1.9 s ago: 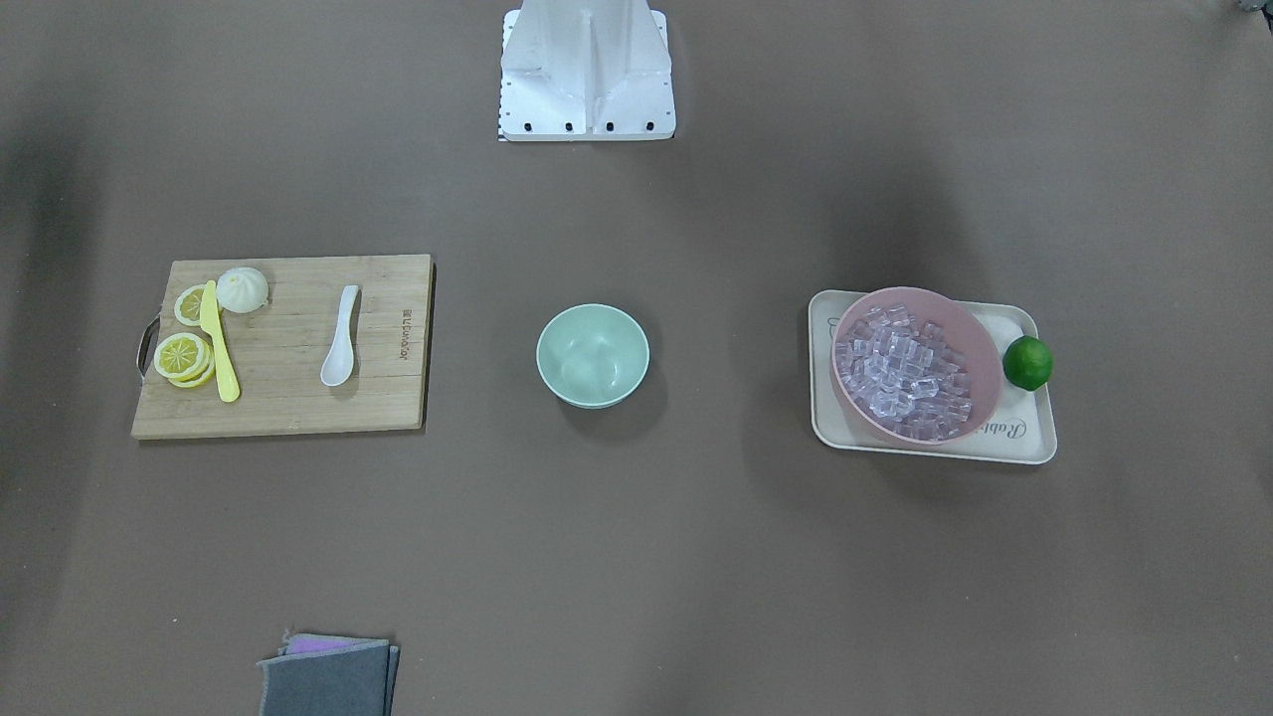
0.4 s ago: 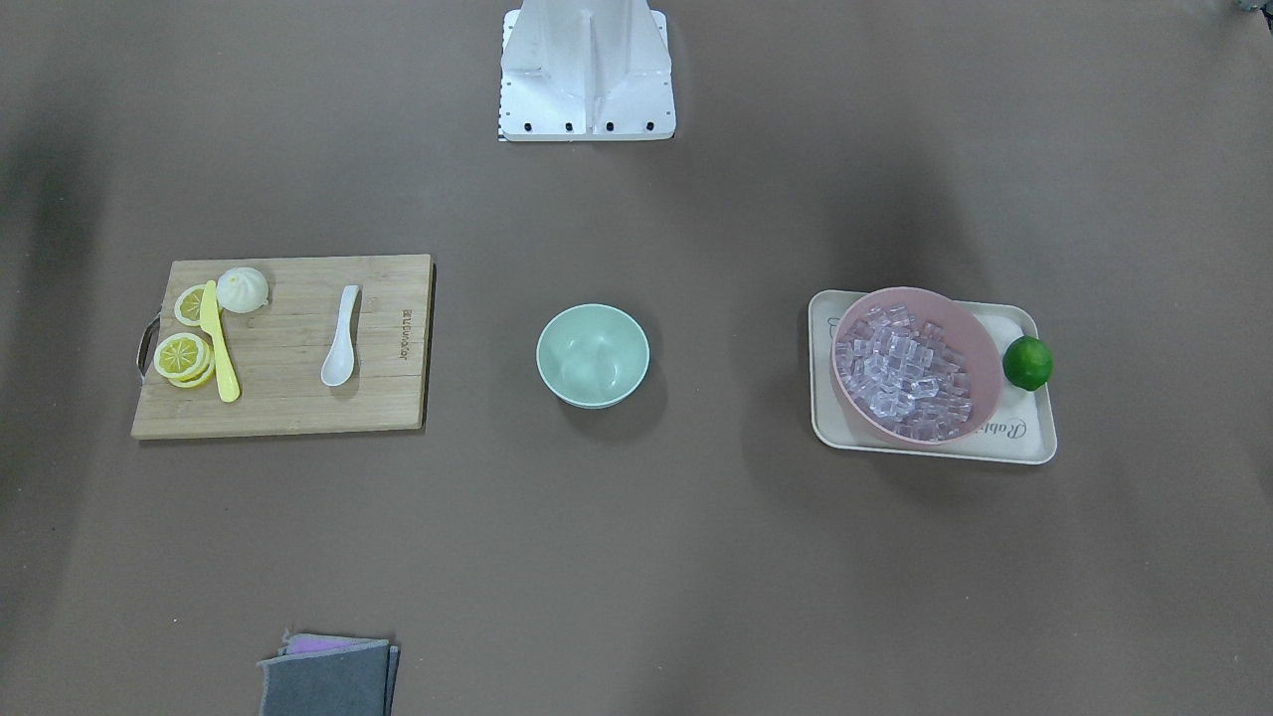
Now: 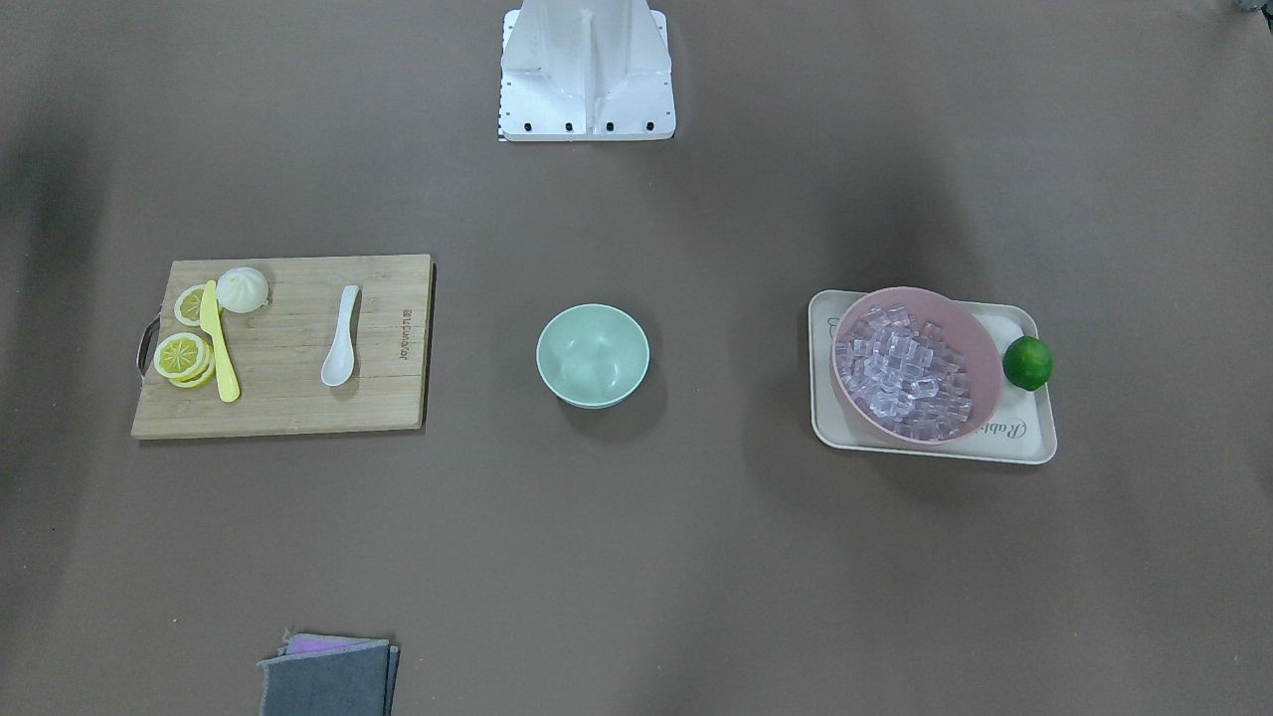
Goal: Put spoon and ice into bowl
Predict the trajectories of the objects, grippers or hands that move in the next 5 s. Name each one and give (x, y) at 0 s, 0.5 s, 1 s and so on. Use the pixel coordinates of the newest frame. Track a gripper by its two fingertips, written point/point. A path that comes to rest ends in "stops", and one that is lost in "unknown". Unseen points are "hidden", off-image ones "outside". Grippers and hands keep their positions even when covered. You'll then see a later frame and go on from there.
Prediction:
robot's left gripper: outside outside outside outside outside outside/(1248, 305) (1128, 377)/(1044, 341) (1027, 390)/(947, 373) (979, 391)/(906, 380) (973, 389)/(925, 383) (957, 383)/(910, 378)

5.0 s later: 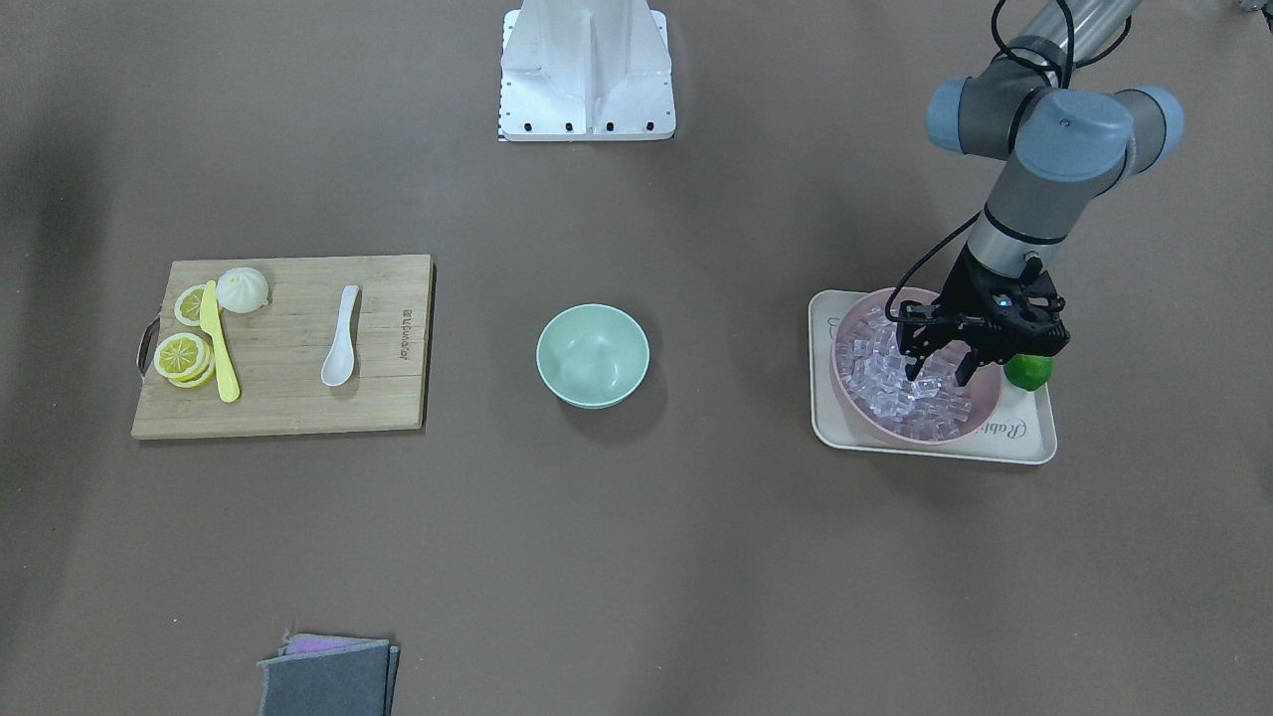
clear ice cube: (935, 388) (935, 388) (935, 388) (935, 388) (935, 388) (935, 387) (935, 387) (935, 386) (945, 383) (910, 384) (851, 388)
robot's left gripper: (957, 383)/(910, 378) (954, 385)/(910, 380) (953, 386)/(911, 381) (952, 390)/(909, 386) (954, 393)/(912, 388) (951, 395)/(911, 391) (945, 396)/(917, 393) (941, 394)/(920, 392) (958, 388)/(934, 385) (929, 397)/(904, 394) (869, 399)/(843, 395)
robot's right gripper: outside outside outside outside outside outside outside outside outside outside (133, 293)/(50, 304)

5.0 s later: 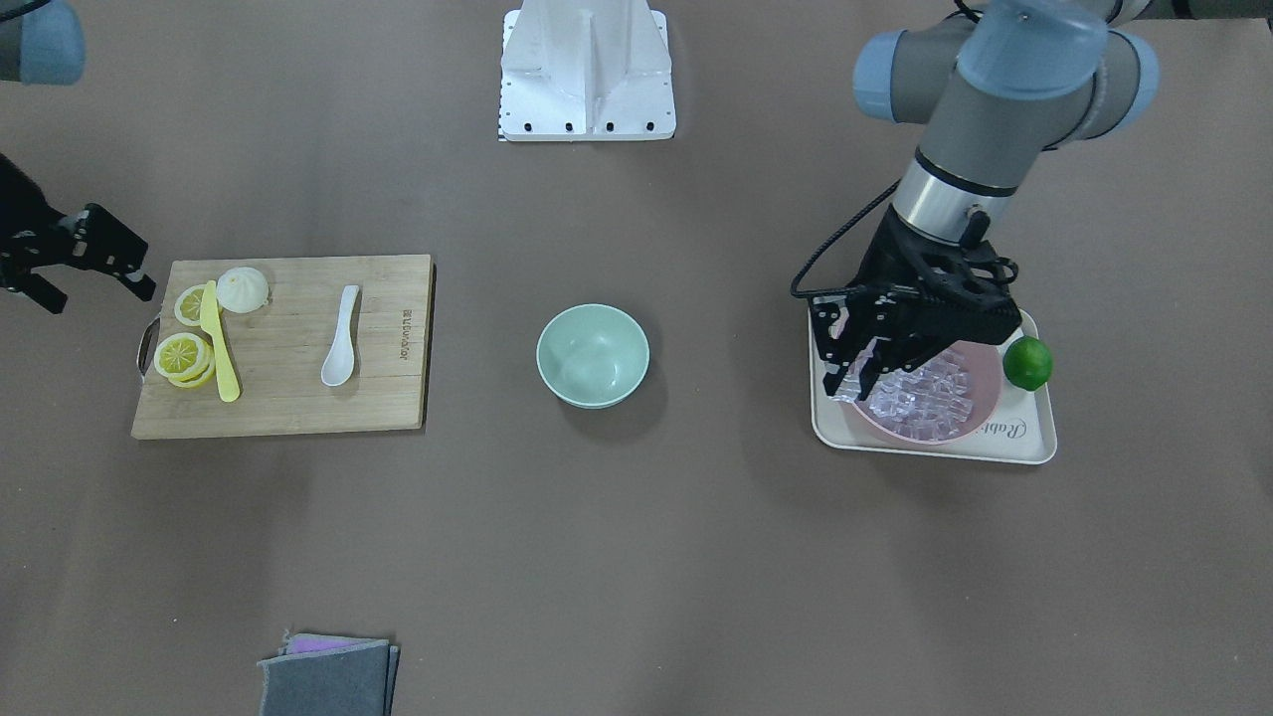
white ceramic spoon: (340, 338) (340, 338) (340, 338) (340, 338) (341, 339) (342, 342) (341, 346) (344, 350) (382, 346) (424, 342) (495, 341)
clear ice cube: (847, 388) (770, 382) (692, 377) (625, 373) (625, 383) (621, 380) (607, 364) (595, 351) (601, 358) (607, 364) hidden
robot's left gripper: (859, 397)/(834, 394) (722, 366)/(698, 363) (638, 377)/(615, 375) (630, 384)/(607, 381) (632, 394)/(609, 391) (632, 395)/(609, 392) (619, 383)/(597, 380) (600, 359)/(578, 356) (620, 353)/(554, 340) (748, 374)/(668, 351) (1039, 413)/(941, 379)
robot's right gripper: (144, 295)/(61, 305) (289, 304)/(212, 308) (363, 306)/(293, 309) (374, 316)/(311, 318) (378, 332)/(324, 333) (358, 334)/(344, 335) (349, 339)/(335, 339) (358, 343)/(344, 344) (382, 343)/(368, 344) (439, 330)/(424, 331) (532, 322)/(517, 323)

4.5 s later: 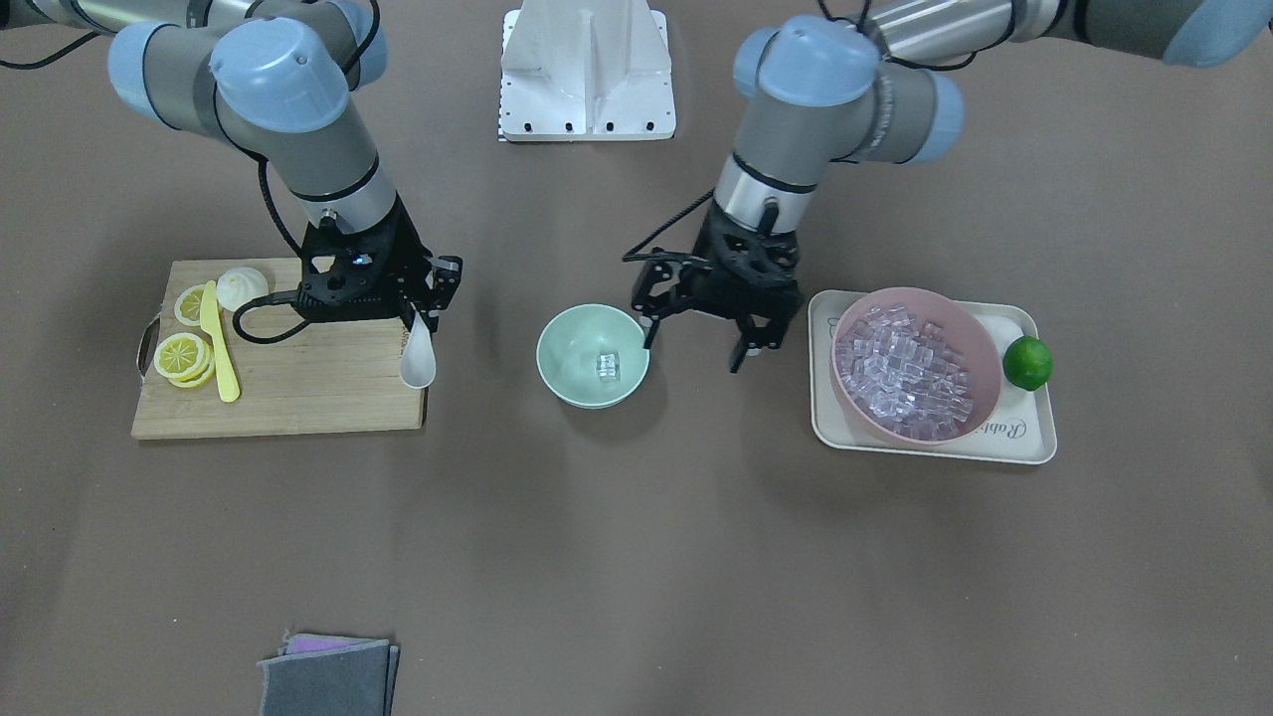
white ceramic spoon: (418, 342) (489, 341) (561, 341) (601, 342) stops
robot's left gripper: (727, 371)/(648, 349) (1012, 410)/(916, 378) (1251, 418)/(1138, 384) outside/(1167, 383) outside/(1210, 389) outside outside outside outside outside outside
robot's right gripper: (433, 332)/(418, 332) (523, 322)/(508, 323) (604, 333)/(590, 333) (621, 334)/(589, 333) (599, 310)/(521, 310) (334, 276)/(247, 292) (123, 304)/(21, 314) (5, 329)/outside outside outside outside

